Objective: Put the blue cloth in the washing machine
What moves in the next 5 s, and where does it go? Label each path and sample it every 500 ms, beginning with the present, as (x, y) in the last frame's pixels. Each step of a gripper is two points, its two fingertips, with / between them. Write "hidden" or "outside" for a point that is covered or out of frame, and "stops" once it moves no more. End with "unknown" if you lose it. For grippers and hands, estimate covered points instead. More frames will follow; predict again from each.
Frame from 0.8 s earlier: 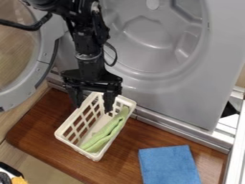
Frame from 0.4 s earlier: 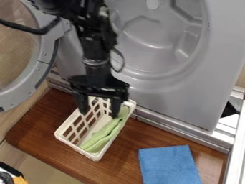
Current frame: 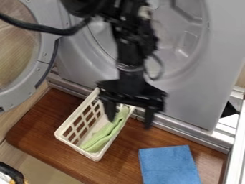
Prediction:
blue cloth: (170, 171) (170, 171) (170, 171) (170, 171) (170, 171) (170, 173) (154, 183) (154, 146) (150, 106) (143, 69) (145, 61)
black robot gripper: (111, 121)/(147, 129) (133, 139)/(167, 149) (154, 158)/(187, 169) (164, 170)/(194, 181) (167, 176)/(191, 183) (172, 177)/(183, 180) (158, 183)/(168, 183) (157, 140)/(168, 142) (152, 97)/(164, 100) (144, 62)/(155, 64) (146, 54)/(156, 56)

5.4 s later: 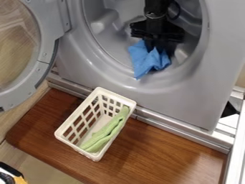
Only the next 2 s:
black robot gripper: (150, 53)/(160, 54) (144, 54)/(167, 57) (138, 60)/(165, 65) (136, 65)/(167, 72) (135, 71)/(168, 79)

